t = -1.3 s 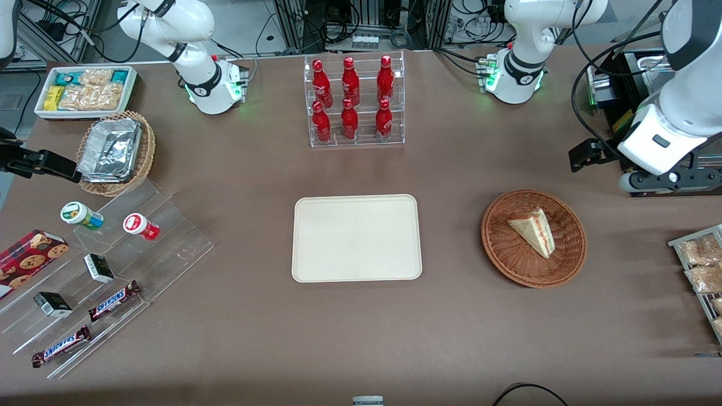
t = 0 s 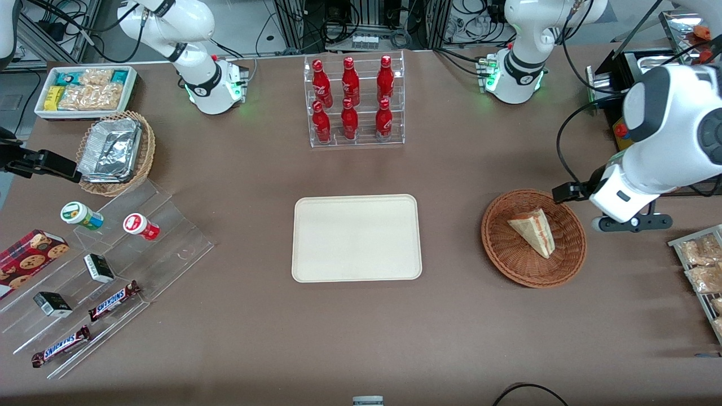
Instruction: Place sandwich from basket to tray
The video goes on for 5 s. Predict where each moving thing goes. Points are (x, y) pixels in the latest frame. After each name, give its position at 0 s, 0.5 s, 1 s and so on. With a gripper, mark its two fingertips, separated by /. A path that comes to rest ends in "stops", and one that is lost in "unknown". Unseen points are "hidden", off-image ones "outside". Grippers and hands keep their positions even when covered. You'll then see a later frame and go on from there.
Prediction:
triangular sandwich: (535, 231) (535, 231) (535, 231) (535, 231) (535, 231) (535, 231) (535, 231) (536, 232) (526, 227) (468, 228) (410, 230)
right gripper: (598, 226)/(626, 224) (581, 231)/(606, 225) (559, 232)/(582, 223) (547, 234)/(569, 224) (536, 235)/(556, 224) (533, 235)/(551, 225) (534, 235)/(550, 226) (535, 234)/(551, 225) (522, 230)/(539, 223) (462, 231)/(479, 226) (402, 231)/(419, 230)

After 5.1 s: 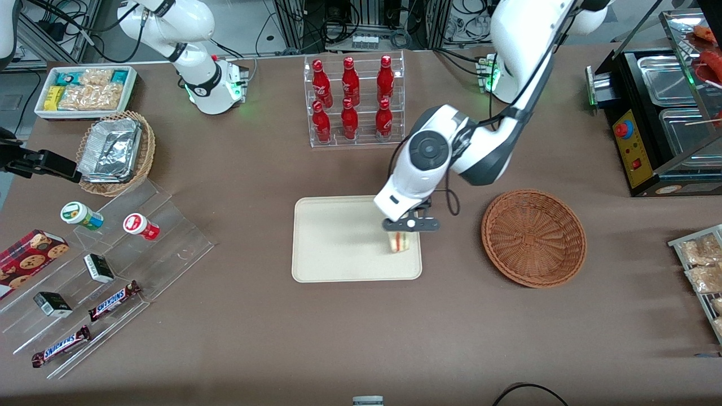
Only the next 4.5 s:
triangular sandwich: (397, 230) (384, 232) stops
right gripper: (389, 231)/(406, 231) (376, 234)/(392, 234) (374, 235)/(390, 235) (375, 235)/(391, 236) (377, 236)/(392, 237) (375, 236)/(395, 237) (389, 238)/(413, 239) (445, 251)/(470, 250) (517, 259)/(543, 257) (576, 247)/(603, 246)

